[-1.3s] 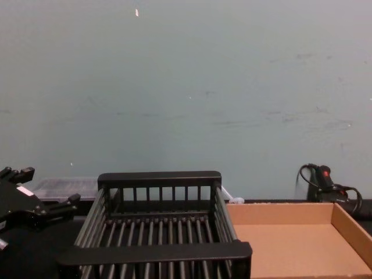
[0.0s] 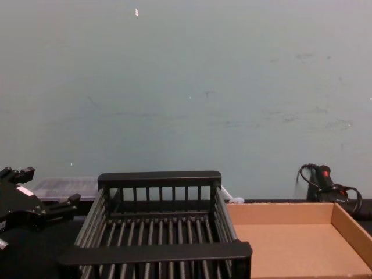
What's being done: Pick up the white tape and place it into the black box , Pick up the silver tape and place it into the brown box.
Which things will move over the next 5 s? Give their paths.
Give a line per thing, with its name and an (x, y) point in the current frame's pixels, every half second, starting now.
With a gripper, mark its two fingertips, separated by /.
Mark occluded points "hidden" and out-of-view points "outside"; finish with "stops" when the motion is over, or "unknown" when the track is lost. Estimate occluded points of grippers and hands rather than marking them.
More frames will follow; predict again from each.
white tape roll: hidden hidden hidden (342, 278) (319, 251) (297, 224) (268, 204) (230, 195) (205, 196) (196, 198) (187, 247)
right gripper: outside outside outside outside outside outside (277, 188)/(280, 183) (239, 179)/(242, 174) (215, 180)/(218, 175) (206, 182)/(209, 176) (205, 184)/(213, 174)

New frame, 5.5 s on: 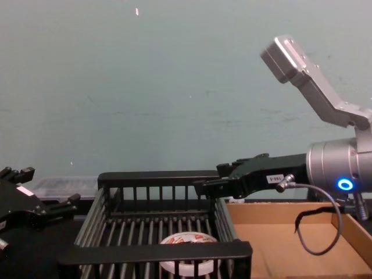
right gripper: (196, 188)/(219, 170) (193, 191)/(223, 168) (208, 185)/(236, 160) (241, 211)/(268, 181) (252, 255)/(277, 221) (244, 278)/(269, 257) (238, 278)/(263, 272) outside outside outside outside

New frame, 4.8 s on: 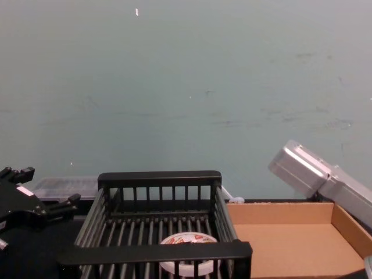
silver tape roll: hidden hidden hidden hidden hidden hidden (284, 278) (299, 265) (311, 250) (314, 239) (312, 245)
right gripper: outside outside outside outside outside outside (282, 274)/(288, 265) (297, 254)/(303, 246) (309, 235)/(316, 228) (313, 226)/(320, 220) (310, 227)/(324, 218)

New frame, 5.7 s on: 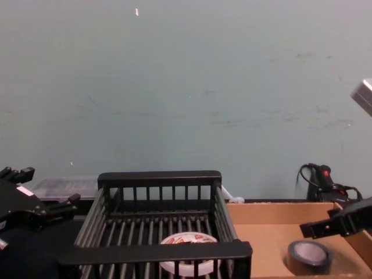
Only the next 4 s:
right gripper: (302, 231)/(330, 215) (300, 232)/(333, 213) (304, 223)/(337, 204) (318, 207)/(344, 189) (338, 202)/(342, 188) (346, 200)/(342, 188) stops

